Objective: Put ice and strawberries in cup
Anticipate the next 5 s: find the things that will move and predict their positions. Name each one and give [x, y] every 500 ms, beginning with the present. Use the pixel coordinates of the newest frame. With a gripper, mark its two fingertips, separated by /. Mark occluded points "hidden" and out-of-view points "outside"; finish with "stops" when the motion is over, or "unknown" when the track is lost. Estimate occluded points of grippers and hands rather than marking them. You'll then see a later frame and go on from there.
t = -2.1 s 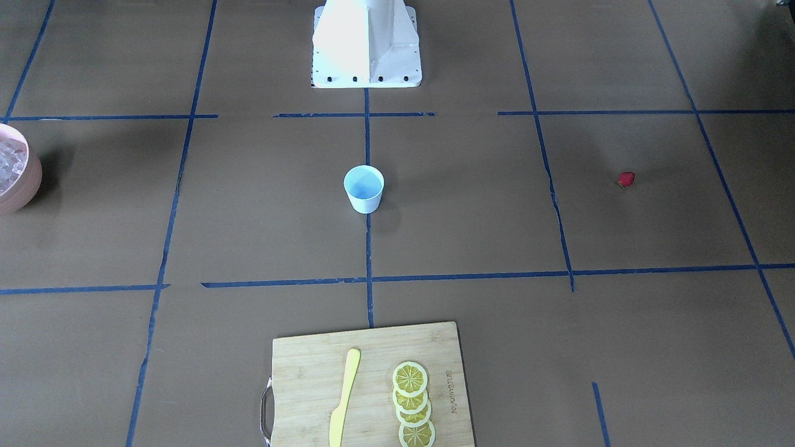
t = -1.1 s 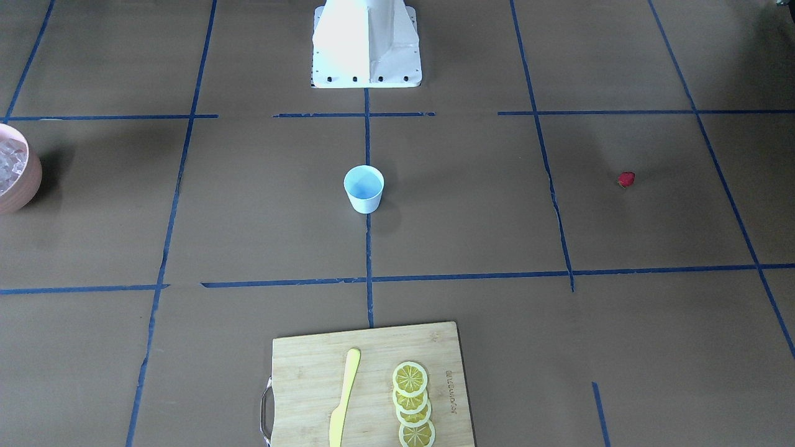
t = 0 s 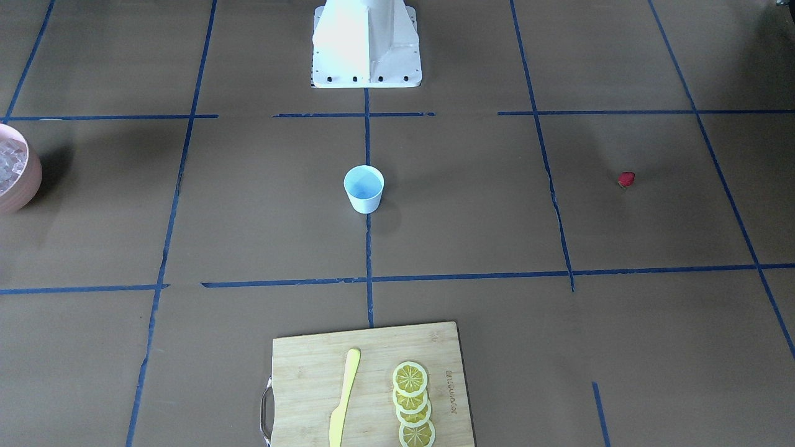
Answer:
left gripper: outside outside outside outside outside outside outside outside outside [6, 165]/[11, 159] [144, 172]/[150, 166]

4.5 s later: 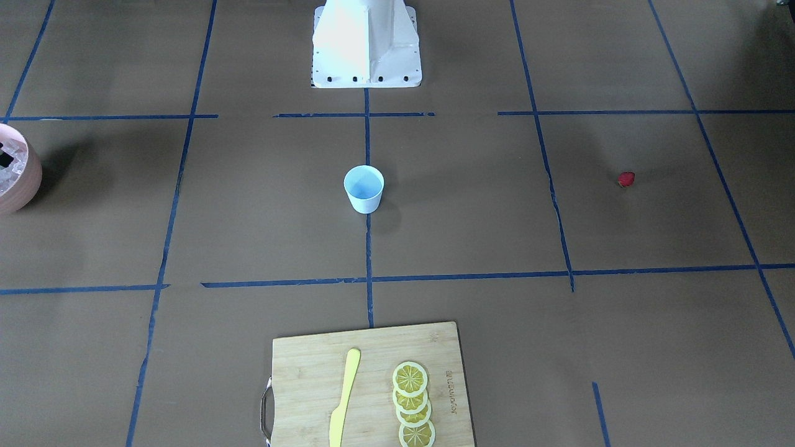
clear ice cube: hidden hidden [292, 178] [317, 183] [343, 189] [363, 194] stops
left gripper: [6, 165]/[11, 159] [151, 172]/[157, 166] [294, 179]/[300, 173] [322, 181]/[329, 172] [351, 182]/[358, 172] [349, 185]/[357, 173] [222, 194]/[229, 184] [96, 203]/[101, 195] outside outside outside

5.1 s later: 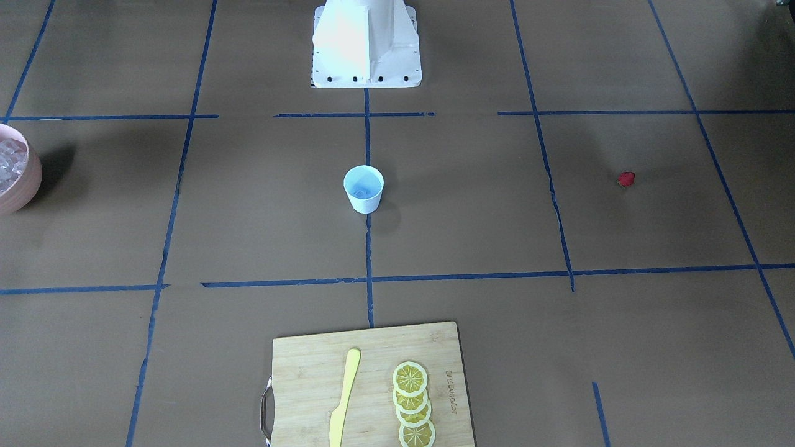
clear ice cube: hidden hidden hidden hidden hidden hidden hidden [186, 168] [269, 165] [352, 163] [360, 176]
left gripper: outside outside outside outside outside outside outside [187, 168]/[195, 163] [268, 165]/[277, 162] [349, 162]/[360, 160] [362, 168]/[372, 163]

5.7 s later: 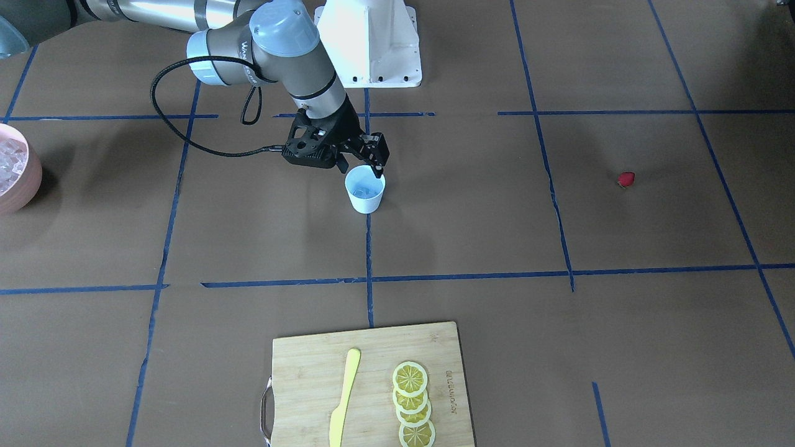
left gripper: [375, 176]/[383, 168] [307, 180]/[314, 171] [239, 183]/[245, 174] [123, 170]/[129, 162] [34, 158]/[38, 150] outside outside outside outside outside outside

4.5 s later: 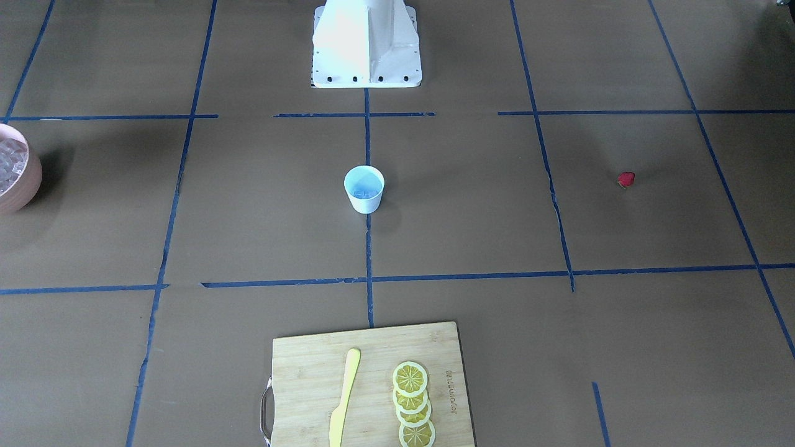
clear ice cube: hidden hidden hidden hidden [18, 181] [201, 177] [297, 176] [365, 178] [366, 183] [366, 189] [366, 192]
left gripper: outside outside outside outside [25, 182]/[31, 175] [204, 179]/[211, 173] [296, 177]/[305, 174] [357, 176]/[368, 176] [335, 183]/[344, 179] [313, 190]/[320, 183] [273, 193]/[279, 184]
right gripper: outside outside outside outside outside outside outside [782, 146]/[784, 154] [750, 145]/[753, 153] [719, 145]/[721, 152] [686, 147]/[689, 155]

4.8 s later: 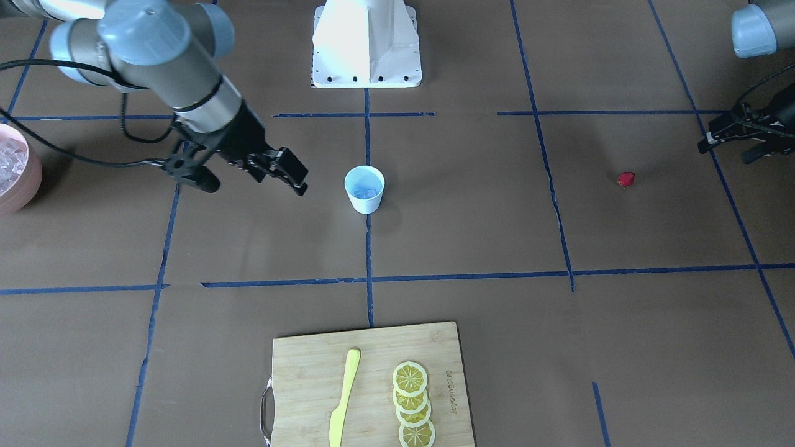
red strawberry: [626, 179] [626, 179] [626, 179] [626, 179] [626, 179] [626, 179] [626, 179] [625, 178] [595, 172] [517, 161] [447, 151]
left gripper: [299, 194]/[306, 185] [230, 192]/[236, 184] [181, 191]/[187, 183] [180, 191]/[186, 183] [179, 191]/[185, 183] [179, 191]/[185, 183] [179, 191]/[185, 183] [178, 191]/[184, 181] [163, 188]/[169, 179] [125, 184]/[132, 175] [92, 180]/[99, 171]
right gripper: [699, 144]/[702, 151] [666, 151]/[668, 160] [638, 158]/[641, 166] [625, 162]/[629, 170] [612, 167]/[617, 174] [611, 171]/[619, 178] [614, 175]/[627, 181] [616, 177]/[630, 181] [588, 172]/[601, 176] [510, 161]/[523, 166] [440, 150]/[453, 156]

